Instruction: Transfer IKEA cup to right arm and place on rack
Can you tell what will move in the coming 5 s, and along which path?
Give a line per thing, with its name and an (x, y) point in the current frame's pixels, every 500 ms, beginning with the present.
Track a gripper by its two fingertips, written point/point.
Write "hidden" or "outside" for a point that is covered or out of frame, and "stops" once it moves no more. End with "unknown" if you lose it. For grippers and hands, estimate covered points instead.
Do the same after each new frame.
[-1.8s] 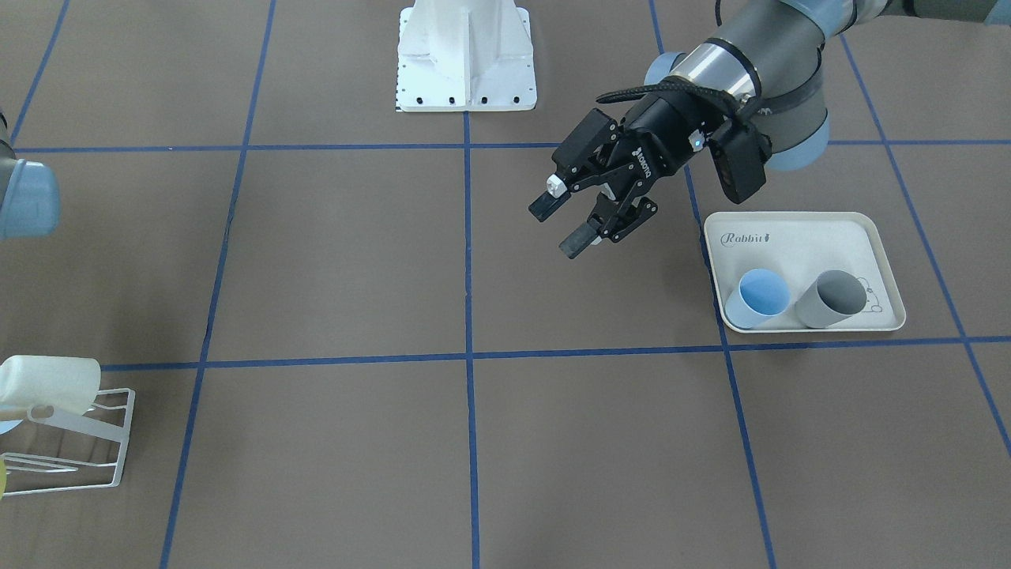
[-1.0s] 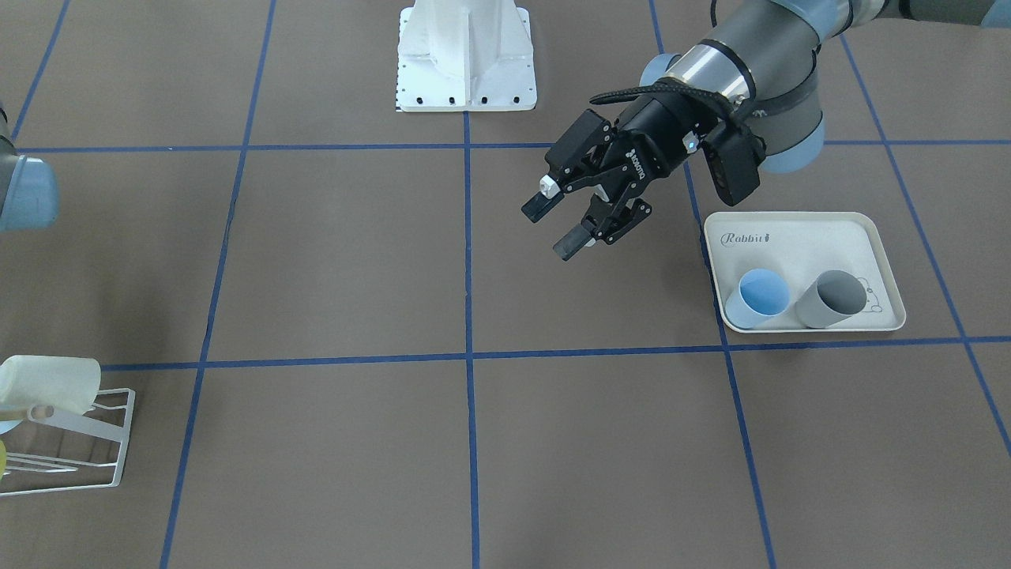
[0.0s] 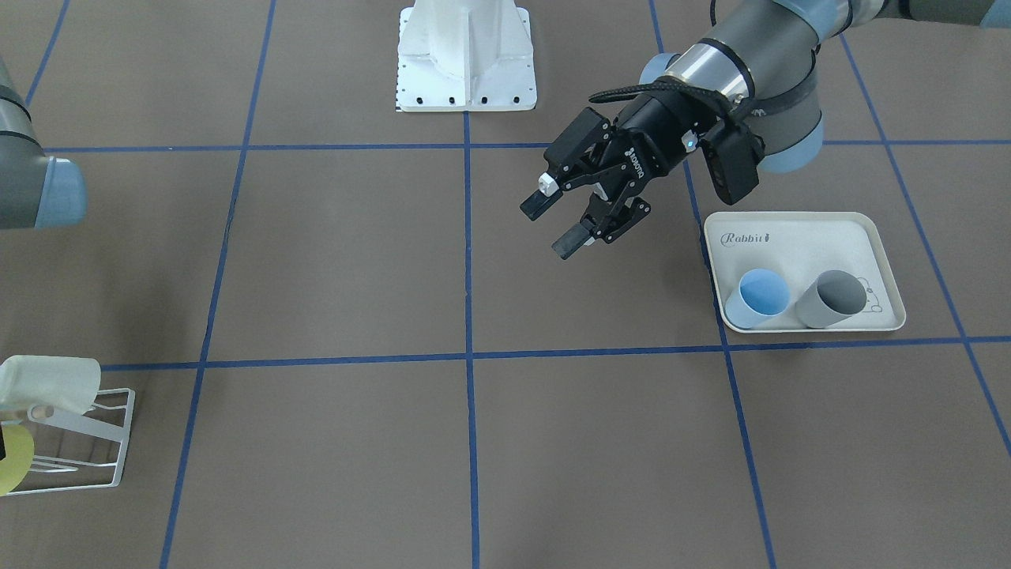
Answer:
yellow-green cup: (10, 458) (18, 463) (26, 469) stops
grey cup: (831, 299) (831, 299) (831, 299) (831, 299) (831, 299) (831, 299) (831, 299) (831, 299) (833, 297) (842, 286) (852, 275)
robot's left gripper: (556, 253)/(527, 216) (557, 253)/(528, 217) (608, 284)/(571, 254) (815, 318)/(770, 295) (975, 311)/(922, 296) (953, 305)/(904, 291) (899, 297)/(850, 282) (883, 300)/(836, 285) (860, 298)/(831, 289) (875, 299)/(873, 299) (953, 289)/(951, 289)
robot's right gripper: outside (3, 479)/outside (14, 468)/outside (32, 425)/outside (49, 400)/outside (54, 355)/outside (60, 323)/outside (60, 321)/outside (60, 321)/outside (60, 321)/outside (65, 313)/outside

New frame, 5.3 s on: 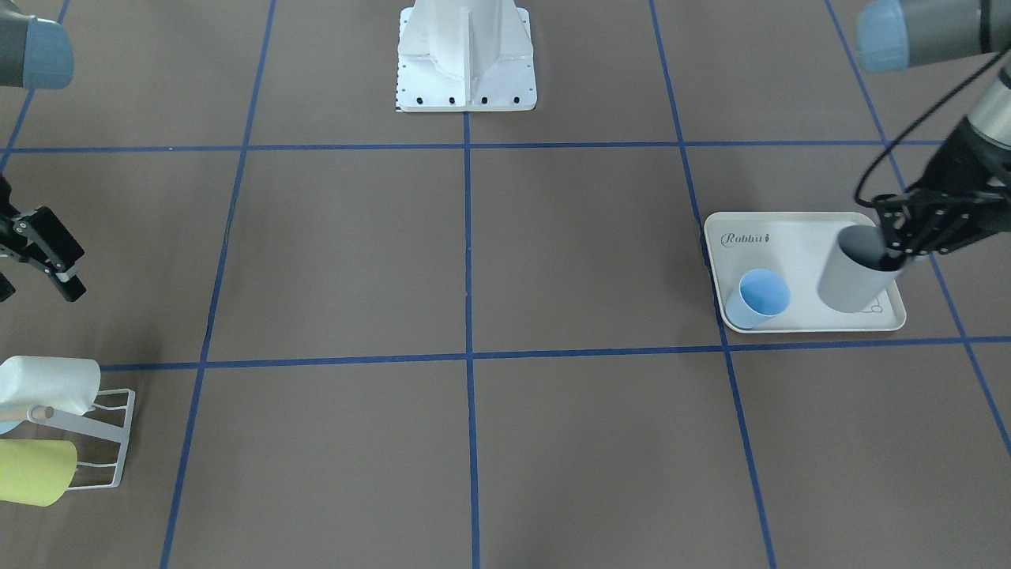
grey cup: (858, 269) (696, 208) (534, 147) (479, 108) (457, 76) (438, 51) (428, 44) (419, 38) (410, 27) (403, 17) (403, 17)
robot's left gripper: (892, 271)/(890, 271) (656, 217)/(654, 216) (526, 161)/(525, 160) (484, 112)/(483, 111) (460, 86)/(460, 85) (448, 73)/(447, 71) (441, 68)/(441, 67) (429, 58)/(429, 56) (419, 43)/(418, 41) (413, 31)/(413, 29) (413, 31)/(412, 27)
robot's right gripper: (78, 296)/(14, 296) (152, 248)/(98, 252) (271, 169)/(231, 181) (364, 53)/(335, 92) outside/(372, 54) outside/(378, 43) outside/(380, 42) outside/(380, 44) (378, 1)/(380, 45) (377, 3)/(381, 45) (382, 13)/(386, 43)

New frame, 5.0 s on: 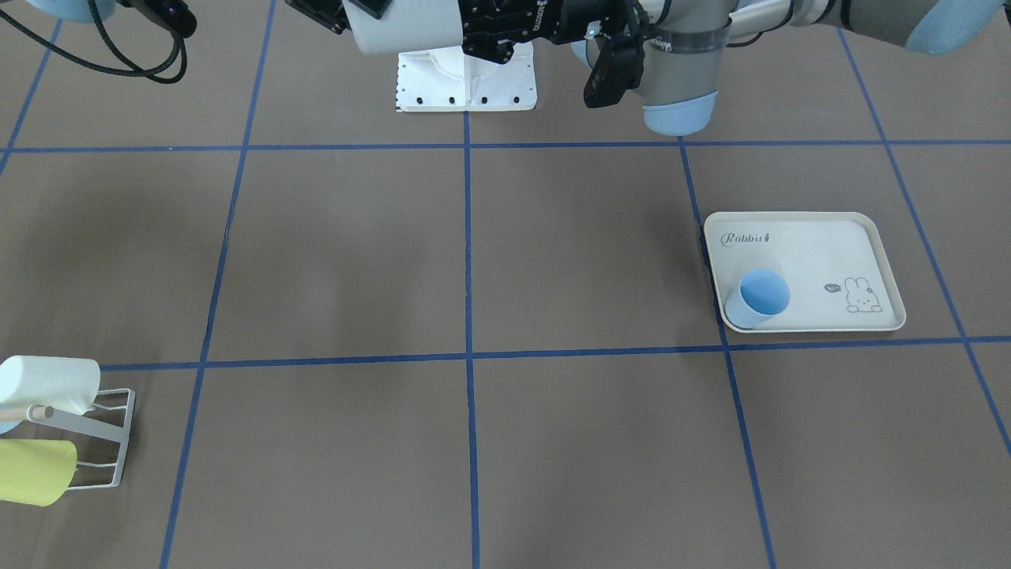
grey cup: (403, 17) (329, 82) (256, 147) hidden hidden hidden hidden hidden hidden hidden hidden
robot's left gripper: (413, 31)/(412, 27) (420, 45)/(417, 4) (433, 59)/(431, 19) (441, 84)/(437, 45) (449, 102)/(444, 66) stops
robot's right gripper: (382, 13)/(386, 42) (377, 13)/(383, 42) (262, 122)/(267, 144) (35, 339)/(17, 340) outside outside outside outside outside outside outside

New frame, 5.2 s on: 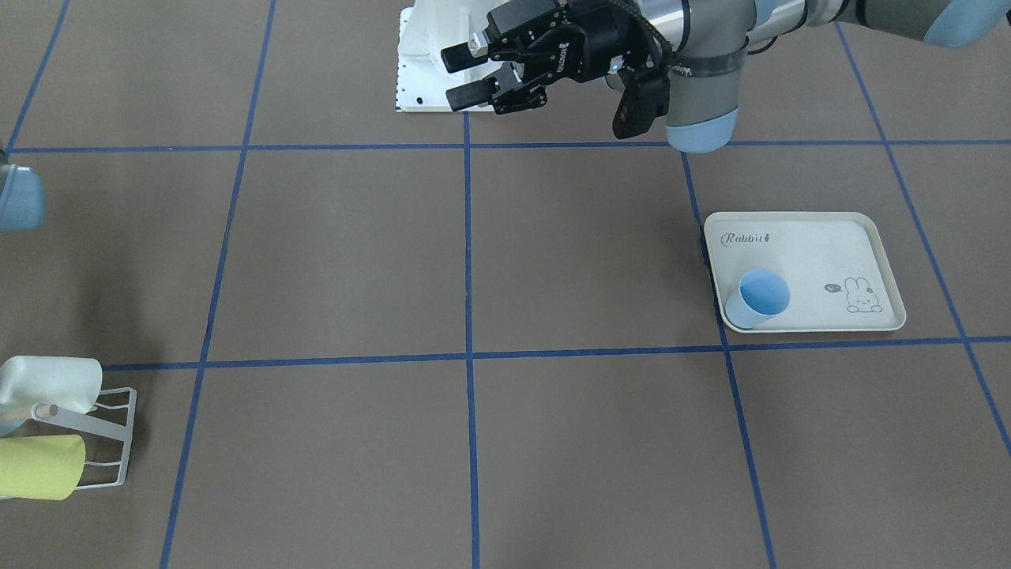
robot's left gripper: (448, 101)/(444, 64) (448, 101)/(444, 64) (448, 101)/(444, 64) (448, 102)/(444, 63) (479, 131)/(473, 89) (622, 233)/(602, 199) (781, 315)/(744, 299) (808, 304)/(771, 296) (805, 290)/(769, 285) (801, 292)/(763, 287) (800, 292)/(757, 287)
robot's right gripper: outside outside outside outside outside outside (7, 441)/outside (17, 415)/outside stops

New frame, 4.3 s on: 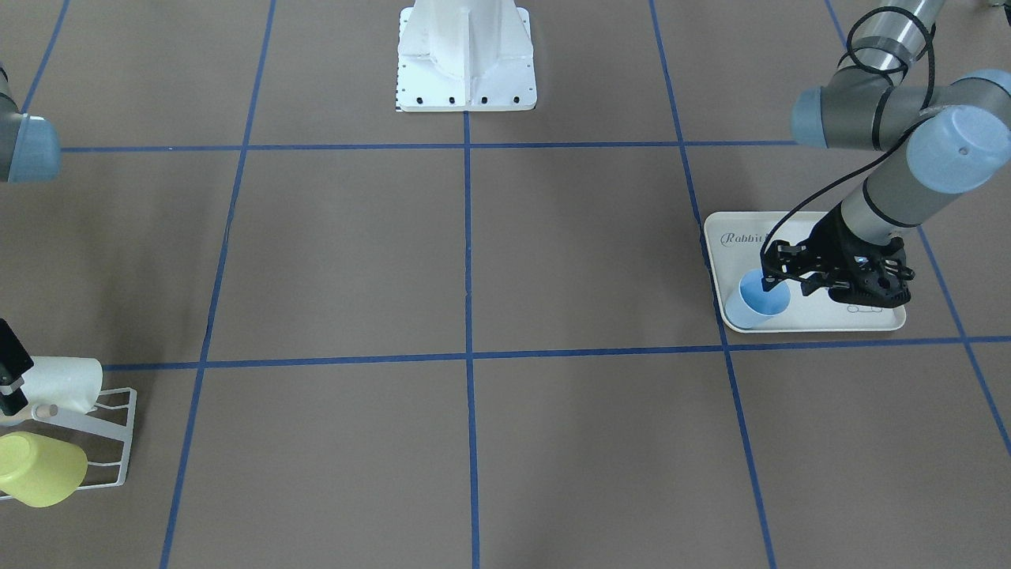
light blue cup: (758, 299) (758, 299) (759, 299) (768, 300) (778, 301) (790, 296) (789, 269) (650, 227) (556, 182) (515, 133) (475, 85)
robot's left gripper: (802, 291)/(766, 287) (799, 292)/(757, 287) (801, 295)/(757, 290) (803, 299)/(755, 294) (781, 300)/(765, 298) (828, 303)/(826, 303) (827, 272)/(825, 272) (676, 237)/(674, 236) (545, 188)/(544, 188) (502, 160)/(501, 159) (479, 107)/(479, 106)
robot's right gripper: (18, 409)/outside (16, 409)/outside (16, 408)/outside (16, 407)/outside (16, 404)/outside (15, 398)/outside (27, 379)/outside (69, 330)/(8, 338) (202, 232)/(163, 248) (304, 117)/(288, 146) (368, 46)/(363, 82)

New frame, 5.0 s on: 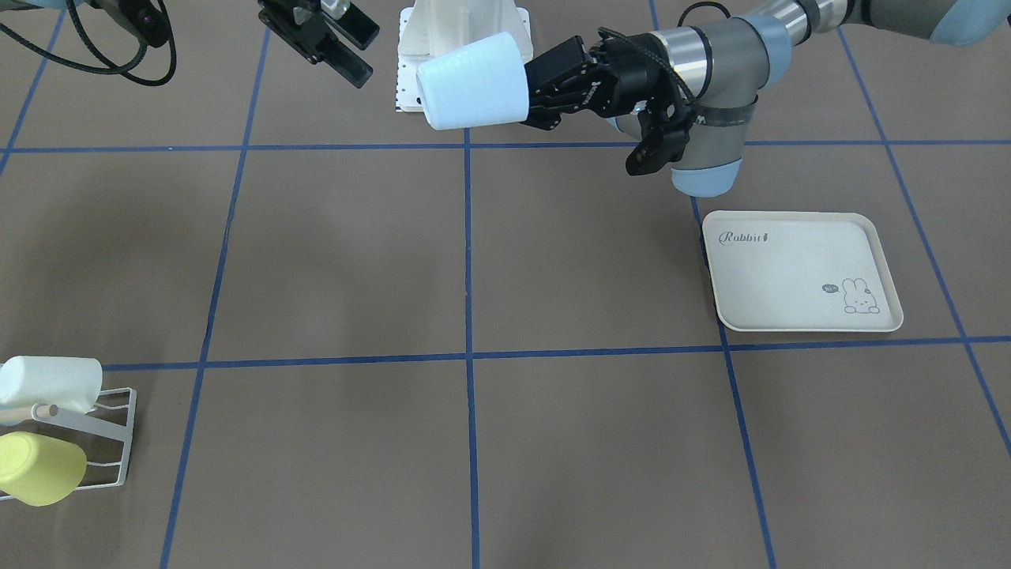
light blue cup: (472, 82) (453, 60) (433, 37) (419, 32) (414, 35) (413, 37) (417, 35) (422, 32) (395, 53) (230, 180) (65, 307)
robot's left gripper: (476, 104)/(476, 102) (438, 60)/(439, 58) (427, 49)/(428, 48) (417, 49)/(418, 47) (415, 56)/(416, 55) (415, 59)/(416, 58) (414, 61)/(416, 55) (416, 70)/(424, 36) (418, 71)/(427, 35) (425, 84)/(433, 48) (450, 162)/(442, 125)
robot's right gripper: (370, 46)/(366, 82) (386, 42)/(386, 75) (388, 38)/(389, 71) (386, 41)/(387, 72) (386, 40)/(387, 70) (386, 36)/(387, 67) (388, 33)/(388, 60) (388, 28)/(388, 55) (354, 26)/(358, 52) (214, 109)/(224, 129) outside

